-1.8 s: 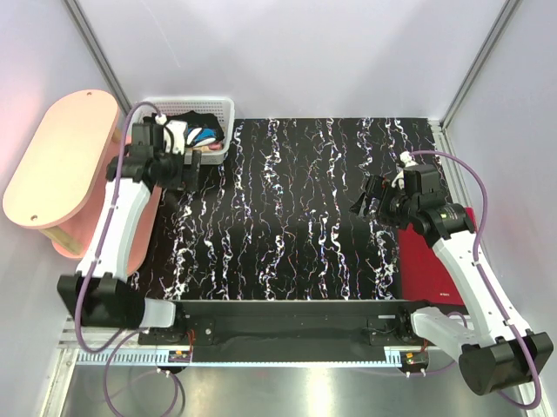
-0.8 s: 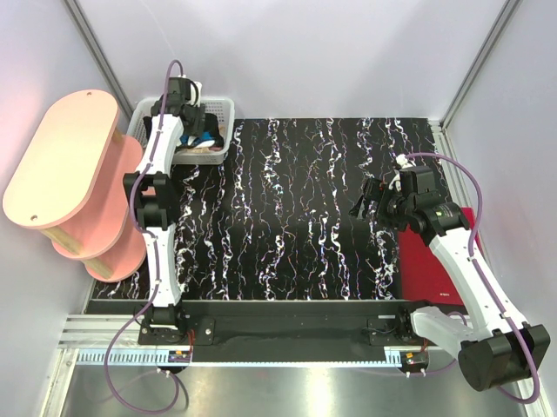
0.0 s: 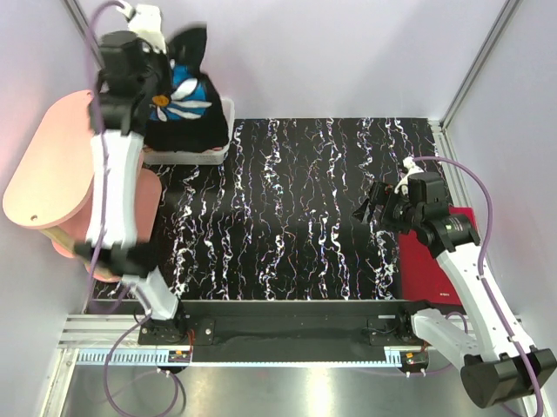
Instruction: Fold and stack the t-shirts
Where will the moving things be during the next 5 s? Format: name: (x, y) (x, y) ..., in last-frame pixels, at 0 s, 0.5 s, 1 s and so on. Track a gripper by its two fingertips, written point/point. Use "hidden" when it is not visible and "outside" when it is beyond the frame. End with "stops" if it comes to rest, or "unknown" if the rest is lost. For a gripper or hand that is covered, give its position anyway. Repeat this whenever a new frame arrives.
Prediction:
black daisy-print t-shirt: (184, 102) (245, 176) (294, 197) (336, 195) (282, 219) (218, 260) (210, 266) (209, 266) (210, 264) (266, 200) (298, 176)
left gripper: (172, 63)/(169, 63) (237, 102)/(233, 105) (300, 133)/(297, 135) (347, 151)/(343, 154) (295, 194)/(291, 196) (247, 228)/(236, 222) (254, 228)/(241, 219) (255, 230)/(247, 225) (255, 223)/(251, 221) (292, 162)/(289, 163) (278, 172)/(274, 172)

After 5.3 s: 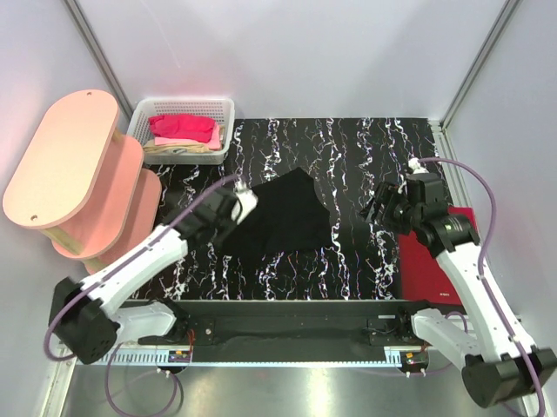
black daisy-print t-shirt: (272, 219) (272, 219) (272, 219) (271, 219) (264, 212) (259, 174) (301, 231) (320, 242) stops
left gripper: (221, 244)/(218, 242) (222, 244)/(210, 232) (245, 235)/(232, 223) (243, 232)/(233, 223) (231, 215)/(227, 213) (209, 188)/(206, 186) (225, 203)/(221, 204) (249, 246)/(238, 230) (278, 254)/(271, 237) (291, 243)/(285, 232) (288, 224)/(284, 221)
right gripper: (360, 213)/(371, 223) (336, 201)/(347, 205) (306, 173)/(315, 177) (300, 171)/(309, 175) (314, 172)/(317, 174) (345, 144)/(348, 147) (366, 168)/(369, 171) (358, 181)/(361, 184) stops

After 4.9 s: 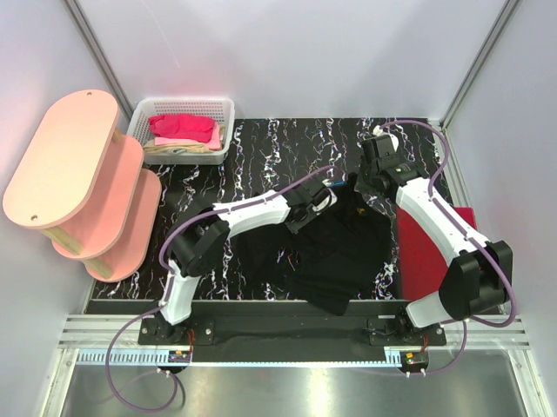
black daisy-print t-shirt: (319, 242) (315, 240) (309, 226) (291, 261) (302, 254) (301, 248) stops
left gripper: (294, 232)/(291, 228) (272, 205)/(268, 203) (204, 187)/(202, 185) (175, 226)/(172, 223) (207, 229)/(203, 227) (215, 211)/(205, 204) (233, 209)/(219, 198) (237, 214)/(227, 206) (232, 209)/(229, 206) (222, 208)/(219, 205) (205, 213)/(202, 211)
right gripper: (356, 185)/(359, 188) (358, 185)/(361, 188) (387, 171)/(389, 175) (417, 187)/(419, 191) (389, 174)/(392, 177) (380, 170)/(383, 172) (375, 173)/(378, 175) (374, 174)/(378, 176) (374, 174)/(378, 176) (370, 179)/(383, 187) (360, 213)/(378, 222)

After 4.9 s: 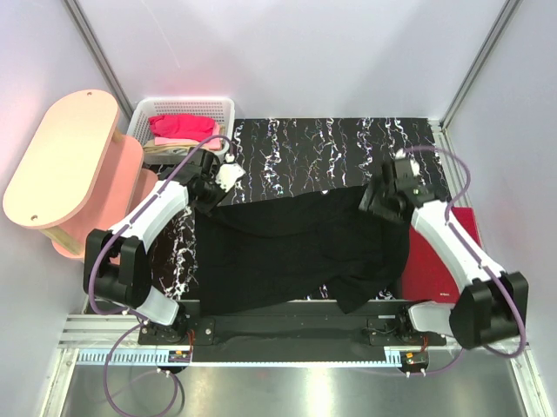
black daisy-print t-shirt: (300, 247) (299, 247) (299, 247) (299, 247) (299, 247) (299, 247) (298, 243) (294, 233) (311, 235) (302, 240) (280, 217)
left gripper: (206, 214)/(203, 211) (201, 211)/(198, 209) (199, 212)/(196, 210) (198, 213)/(195, 211) (198, 215)/(195, 212) (198, 215)/(195, 212) (196, 203)/(192, 201) (182, 168)/(179, 165) (136, 179)/(133, 176) (152, 178)/(149, 175) (183, 146)/(179, 143)
right gripper: (360, 208)/(378, 216) (361, 241)/(379, 252) (359, 247)/(377, 257) (362, 249)/(374, 257) (367, 249)/(372, 252) (366, 251)/(371, 254) (375, 220)/(379, 224) (411, 169)/(414, 172) (492, 183)/(496, 183) (468, 153)/(472, 155) (404, 119)/(407, 123)

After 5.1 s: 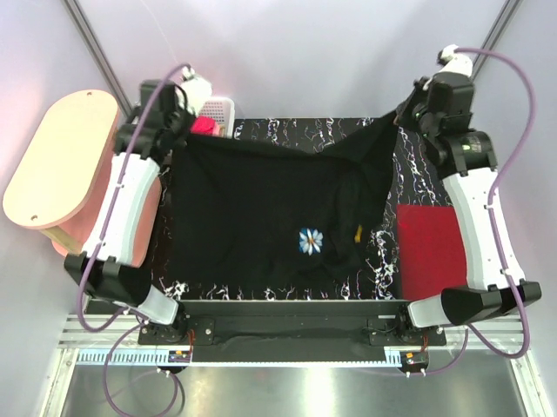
black daisy-print t-shirt: (277, 211) (305, 182) (303, 281) (261, 308) stops
left gripper: (186, 138)/(183, 136) (75, 158)/(70, 156) (125, 172)/(121, 170) (204, 194)/(200, 191) (201, 197)/(198, 195) (199, 198)/(196, 195) stops
right gripper: (394, 115)/(397, 119) (514, 165)/(519, 164) (543, 156)/(548, 154) (393, 145)/(398, 150) (357, 227)/(369, 233) (347, 264)/(358, 272) (343, 263)/(352, 271) (343, 266)/(350, 272) (343, 268)/(348, 272) (333, 274)/(341, 278) (332, 272)/(345, 279)

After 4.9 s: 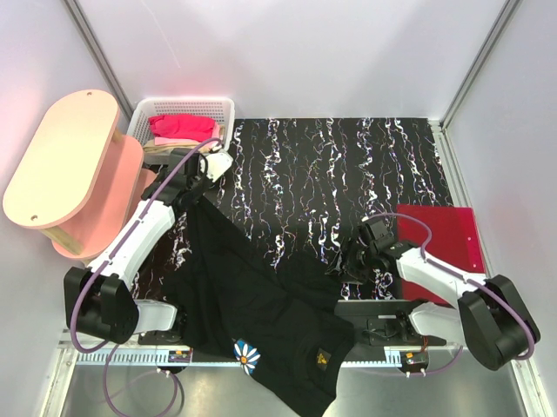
black daisy-print t-shirt: (259, 308) (259, 308) (259, 308) (259, 308) (262, 305) (281, 285) (301, 264) (309, 242) (308, 201) (300, 186) (323, 233)
left gripper: (198, 201)/(194, 198) (198, 201)/(194, 198) (197, 201)/(194, 198) (197, 201)/(193, 199) (195, 201)/(192, 199) (186, 201)/(182, 199) (176, 201)/(173, 198) (183, 191)/(179, 188) (202, 154)/(198, 151) (126, 158)/(121, 156) (135, 180)/(131, 178)
right gripper: (326, 273)/(340, 279) (345, 269)/(355, 278) (345, 264)/(353, 271) (344, 260)/(350, 265) (349, 249)/(353, 253) (380, 210)/(384, 214) (412, 171)/(414, 175) (418, 132)/(421, 136) (409, 96)/(413, 100) (454, 145)/(459, 144) (491, 128)/(496, 126)

